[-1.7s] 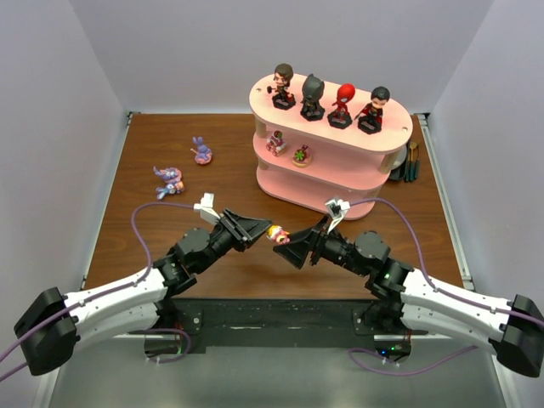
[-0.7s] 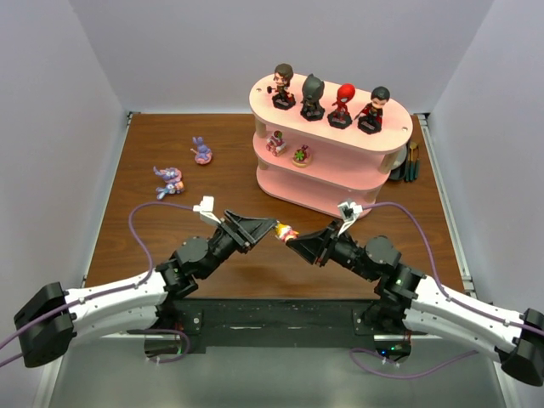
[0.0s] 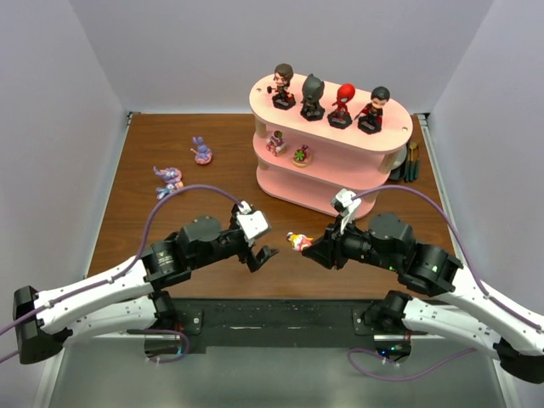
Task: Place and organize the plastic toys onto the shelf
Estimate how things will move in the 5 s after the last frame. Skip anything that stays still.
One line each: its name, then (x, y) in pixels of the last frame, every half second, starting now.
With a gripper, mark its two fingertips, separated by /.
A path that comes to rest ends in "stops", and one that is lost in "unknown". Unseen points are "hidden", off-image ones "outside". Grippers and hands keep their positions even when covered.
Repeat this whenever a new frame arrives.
pink bear figurine with yellow hat: (299, 242) (298, 248) (297, 251) (298, 252) (299, 252) (299, 252) (299, 252) (298, 241) (301, 222) (312, 201) (321, 189)
robot's left gripper: (263, 219)/(278, 249) (276, 222)/(284, 258) (290, 223)/(293, 259) (301, 234)/(300, 263) (302, 240)/(300, 263) (298, 244)/(297, 265) (298, 248)/(297, 264) (291, 238)/(295, 253) (295, 215)/(305, 226) (308, 197)/(319, 207) (316, 189)/(328, 198)
robot's right gripper: (304, 250)/(308, 246) (303, 257)/(307, 252) (301, 257)/(304, 253) (301, 260)/(304, 255) (302, 260)/(305, 256) (302, 262)/(306, 257) (301, 262)/(305, 257) (302, 255)/(319, 237) (330, 216)/(362, 205) (346, 194)/(380, 191) (370, 187)/(400, 192)

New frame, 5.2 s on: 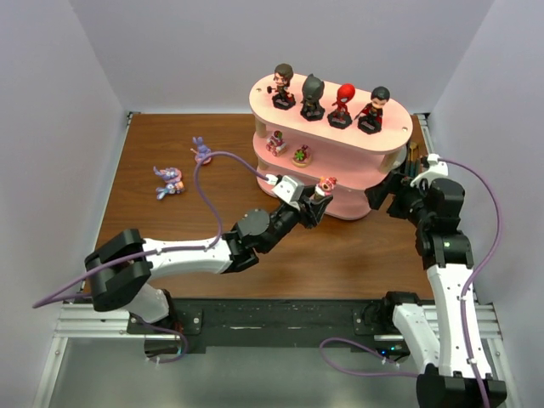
pink bear figurine with yellow hat: (324, 187) (330, 179) (335, 185) (339, 192) (344, 198) (344, 201) (345, 209) (344, 210) (344, 211) stops
robot's left gripper: (320, 186)/(331, 195) (326, 177)/(337, 184) (331, 178)/(342, 186) (339, 189)/(350, 200) (343, 194)/(353, 205) (340, 195)/(353, 212) (328, 198)/(345, 229) (335, 202)/(350, 231) (338, 201)/(353, 223) (342, 208)/(351, 220) (340, 203)/(354, 221)
robot's right gripper: (368, 190)/(394, 196) (363, 194)/(388, 196) (354, 199)/(375, 194) (353, 190)/(367, 186) (351, 189)/(357, 187) (352, 193)/(353, 193) (350, 201)/(352, 200) (349, 202)/(351, 201) (349, 203)/(351, 201) stops

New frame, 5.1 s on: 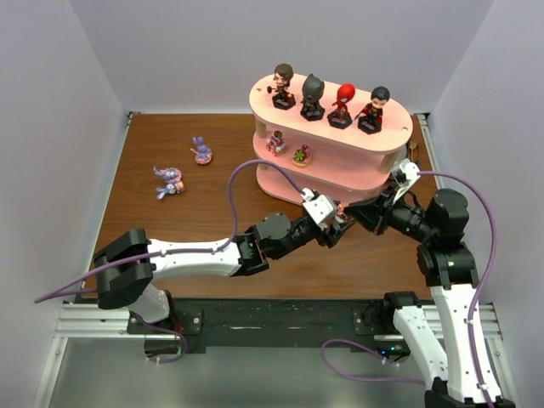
pink bear figurine with yellow hat: (341, 213) (337, 205) (333, 195) (332, 169) (335, 165) (335, 161) stops
robot's left gripper: (341, 203)/(354, 221) (343, 206)/(352, 218) (331, 189)/(342, 198) (328, 162)/(340, 169) (331, 161)/(343, 168) (330, 157)/(342, 163) (331, 153)/(343, 160) (330, 153)/(342, 159) (328, 152)/(344, 160) (325, 152)/(345, 162) (309, 162)/(332, 174)
robot's right gripper: (347, 206)/(349, 205) (347, 206)/(349, 205) (361, 202)/(387, 198) (384, 201)/(417, 205) (383, 203)/(416, 207) (382, 204)/(416, 207) (381, 206)/(415, 208) (381, 207)/(415, 209) stops

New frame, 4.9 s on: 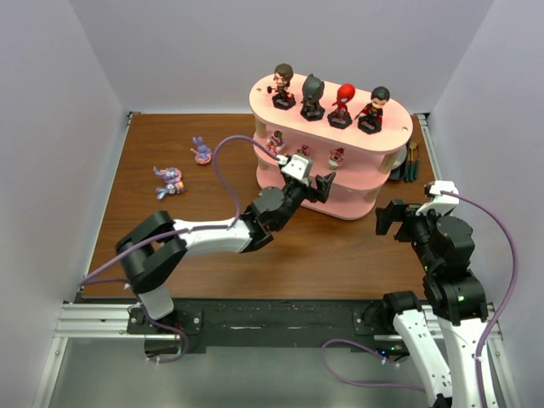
blue-purple bunny figurine: (170, 190) (170, 190) hidden hidden (170, 189) (171, 188) (180, 192) (199, 200) (243, 232) (280, 253) (306, 263)
robot's left gripper: (312, 161)/(334, 172) (254, 175)/(281, 182) (174, 196)/(199, 184) (164, 207)/(178, 187) (163, 199)/(169, 180) (164, 199)/(167, 184) (166, 193)/(168, 182) (176, 195)/(180, 186) (236, 220)/(245, 222) (287, 257)/(291, 268) (308, 253)/(312, 263)
robot's right gripper: (378, 208)/(412, 209) (375, 211)/(409, 209) (369, 215)/(401, 211) (360, 222)/(391, 216) (356, 225)/(386, 217) (355, 225)/(385, 217) (355, 225)/(384, 217) (355, 225)/(384, 217) (345, 232)/(371, 222) (329, 243)/(347, 238) (326, 249)/(336, 247)

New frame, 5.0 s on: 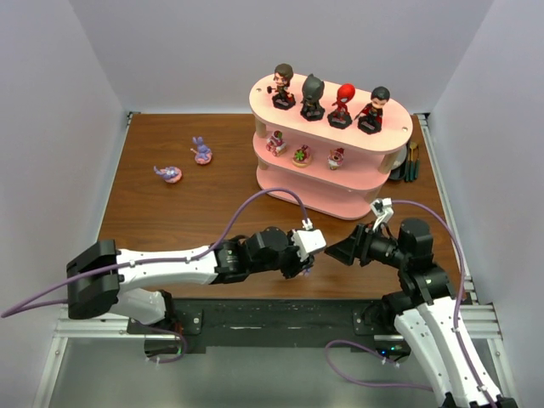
blue-purple bunny figurine: (305, 263) (313, 265) (317, 267) (318, 266) (321, 263) hidden (311, 272) (310, 272) hidden (275, 243) (264, 201)
robot's left gripper: (308, 253)/(312, 263) (316, 251)/(321, 262) (319, 255)/(323, 265) (319, 252)/(327, 268) (314, 241)/(332, 261) (310, 245)/(331, 261) (304, 252)/(321, 263) (310, 259)/(318, 264) (307, 256)/(314, 260) (277, 240)/(283, 243) (259, 187)/(264, 189)
robot's right gripper: (326, 249)/(336, 246) (324, 250)/(331, 248) (325, 250)/(327, 249) (329, 250)/(330, 249) (331, 250)/(332, 249) (328, 252)/(330, 251) (321, 256)/(323, 255) (319, 255)/(321, 254) (317, 254)/(320, 252) (314, 242)/(331, 237) (324, 238)/(345, 232)

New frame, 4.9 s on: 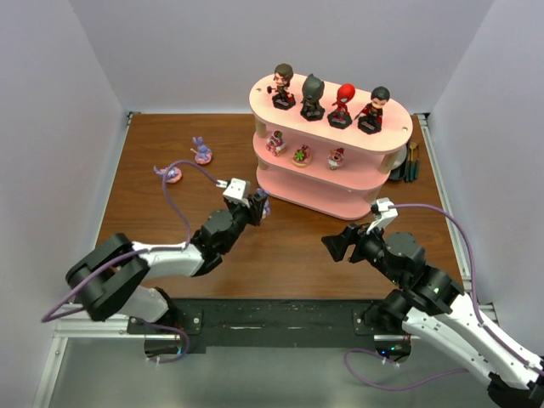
blue-purple bunny figurine: (263, 203) (269, 193) (276, 183) stops
robot's left gripper: (260, 193)/(265, 195) (272, 184)/(276, 186) (276, 173)/(280, 176) (277, 169)/(281, 171) (275, 166)/(279, 169) (270, 175)/(279, 182) (269, 176)/(279, 183) (264, 175)/(280, 186) (252, 185)/(270, 194) (194, 166)/(219, 159) (142, 180)/(162, 161)
robot's right gripper: (323, 238)/(343, 232) (328, 238)/(351, 231) stops

